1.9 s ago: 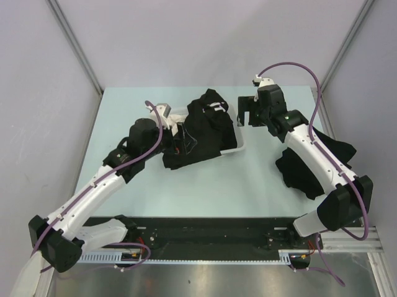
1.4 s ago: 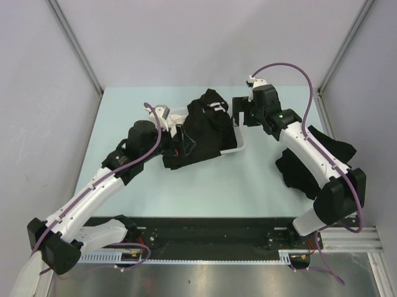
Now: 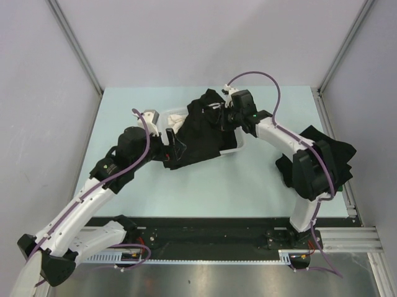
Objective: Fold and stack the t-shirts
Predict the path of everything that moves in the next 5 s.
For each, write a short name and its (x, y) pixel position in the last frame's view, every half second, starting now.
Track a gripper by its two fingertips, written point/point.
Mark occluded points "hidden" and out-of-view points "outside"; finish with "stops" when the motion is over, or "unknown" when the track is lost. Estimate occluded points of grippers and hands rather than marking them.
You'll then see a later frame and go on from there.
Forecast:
black t-shirt with white lettering: (202, 133) (209, 146) (216, 160) (223, 173) (224, 175) (225, 178) (226, 179) (226, 181) (223, 186) (222, 188) (221, 190)
robot's left gripper: (165, 145)/(185, 146) (174, 144)/(194, 146) (182, 134)/(201, 136) (184, 132)/(203, 135) (182, 132)/(201, 135) (181, 133)/(200, 136) (177, 136)/(196, 139) (177, 136)/(196, 139) (165, 130)/(186, 131) (152, 129)/(174, 128) (151, 129)/(173, 128)
robot's right gripper: (217, 126)/(217, 126) (232, 113)/(232, 113) (234, 131)/(234, 131) (228, 164)/(231, 164) (230, 152)/(239, 152) (228, 144)/(238, 143) (229, 144)/(231, 144) (215, 149)/(215, 149) (195, 168)/(195, 168) (192, 178)/(192, 178) (207, 170)/(207, 170)

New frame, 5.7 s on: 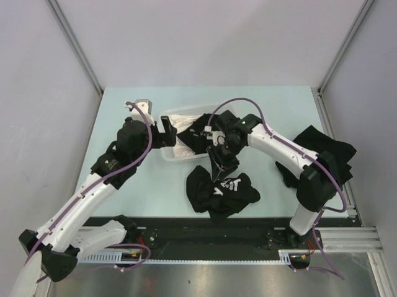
white plastic basket: (202, 132) (202, 132) (202, 132) (202, 132) (201, 131) (195, 123) (186, 112) (181, 108) (151, 123) (138, 140) (126, 162)
black t-shirt with small print: (210, 133) (210, 133) (210, 133) (210, 133) (209, 132) (203, 124) (194, 112) (189, 108) (160, 120) (147, 138) (135, 159)
white t-shirt: (185, 134) (185, 134) (185, 134) (185, 134) (184, 134) (178, 126) (170, 115) (165, 111) (135, 129) (123, 151) (114, 179)
robot's left gripper: (153, 129)/(176, 129) (154, 130)/(176, 129) (151, 132)/(174, 132) (150, 134)/(173, 133) (150, 134)/(172, 133) (149, 136)/(171, 135) (143, 139)/(166, 139) (138, 142)/(161, 141) (135, 139)/(159, 137) (136, 137)/(159, 135) (131, 137)/(155, 134)
robot's right gripper: (214, 180)/(219, 179) (226, 148)/(241, 145) (236, 140)/(250, 139) (238, 142)/(249, 141) (242, 140)/(244, 140) (237, 130)/(239, 130) (224, 118)/(226, 117) (220, 112)/(222, 112) (185, 128)/(187, 127) (175, 139)/(176, 139) (169, 150)/(171, 149)

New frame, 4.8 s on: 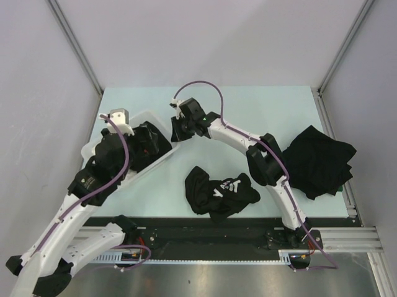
white plastic basket: (130, 150) (121, 175) (124, 173) (143, 167) (147, 164) stops
black t-shirt with small print: (140, 148) (130, 171) (133, 170) (149, 162) (154, 159) stops
white t-shirt: (116, 165) (112, 194) (116, 193) (130, 187) (134, 183) stops
robot's left gripper: (132, 137)/(156, 134) (132, 138)/(156, 135) (133, 140)/(156, 137) (136, 142)/(159, 140) (141, 143)/(163, 141) (156, 148)/(177, 148) (175, 153)/(194, 154) (181, 154)/(200, 157) (184, 154)/(199, 157) (185, 149)/(197, 151) (192, 149)/(195, 150)
robot's right gripper: (173, 143)/(174, 142) (165, 159)/(166, 158) (169, 166)/(173, 164) (182, 159)/(189, 157) (187, 146)/(199, 143) (211, 104)/(227, 104) (228, 107)/(245, 108) (230, 106)/(247, 108) stops

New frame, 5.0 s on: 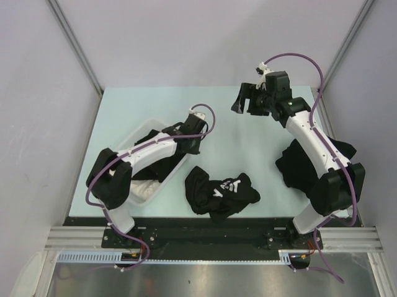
white plastic basket: (146, 163) (136, 166) (120, 171) (119, 172) (119, 172) (118, 173) (114, 173) (111, 175) (107, 177) stops
black t-shirt with small print: (153, 157) (140, 161) (125, 166) (124, 166) (124, 167) (123, 167) (119, 168) (116, 169) (111, 171) stops
white t-shirt: (135, 183) (130, 189) (122, 194) (121, 195) (121, 195) (120, 195) (118, 195) (116, 196) (113, 196) stops
robot's left gripper: (191, 149)/(195, 150) (176, 144)/(179, 145) (155, 141)/(158, 140) (153, 142)/(157, 142) (154, 144)/(157, 143) (153, 144)/(156, 144) (148, 143)/(150, 143) (144, 144)/(147, 143) (140, 144)/(143, 143) (131, 162)/(142, 160) (128, 160)/(142, 158)
robot's right gripper: (233, 108)/(249, 110) (232, 111)/(248, 112) (232, 114)/(248, 115) (231, 114)/(247, 115) (231, 115)/(247, 116) stops

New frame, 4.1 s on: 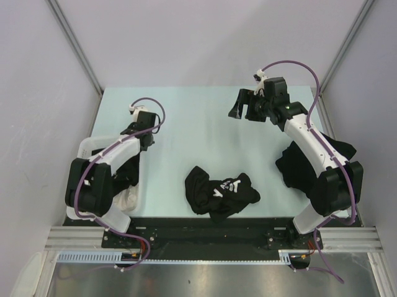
white plastic basket: (106, 177) (106, 177) (106, 177) (106, 177) (106, 177) (106, 177) (104, 177) (103, 177) (102, 177) (100, 177) (95, 179)
black t-shirt with small print: (110, 171) (110, 171) (110, 171) (110, 171) (110, 171) (110, 171) (108, 171) (107, 171) (105, 171) (104, 171) (98, 172)
white t-shirt: (112, 196) (112, 196) (112, 196) (112, 196) (112, 196) (112, 196) (110, 197) (109, 197) (107, 197) (106, 197) (101, 199)
robot's left gripper: (140, 144)/(143, 143) (130, 163)/(142, 161) (128, 159)/(142, 157) (139, 166)/(153, 165) (138, 184)/(150, 181) (138, 196)/(146, 194) (140, 197)/(140, 197) (139, 197)/(140, 197) (139, 198)/(140, 197) (134, 193)/(134, 193) (129, 193)/(129, 193)
robot's right gripper: (230, 115)/(245, 117) (229, 114)/(245, 116) (229, 114)/(244, 116) (227, 114)/(243, 116) (225, 114)/(241, 117) stops

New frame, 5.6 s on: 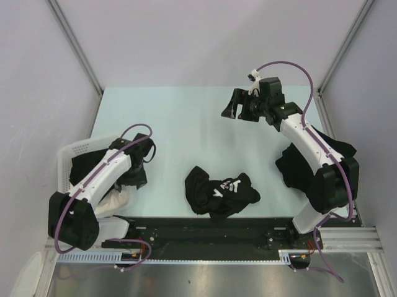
black t-shirt with white lettering: (220, 193) (220, 193) (220, 193) (220, 193) (220, 193) (220, 193) (218, 188) (207, 163) (187, 170) stops
robot's left gripper: (120, 191)/(136, 188) (130, 162)/(147, 160) (166, 148)/(173, 148) (176, 169)/(192, 168) (186, 175)/(198, 174) (195, 177)/(200, 177) (199, 147)/(199, 147) (157, 106)/(157, 106) (138, 119)/(140, 119) (138, 119)/(150, 116) (141, 123)/(151, 121)
robot's right gripper: (223, 114)/(238, 117) (222, 113)/(242, 111) (239, 116)/(260, 117) (241, 119)/(261, 122) (239, 120)/(260, 122) (239, 121)/(259, 123) (238, 121)/(258, 123) (237, 120)/(257, 123) (234, 123)/(254, 125) (219, 146)/(238, 146) (207, 165)/(226, 164)

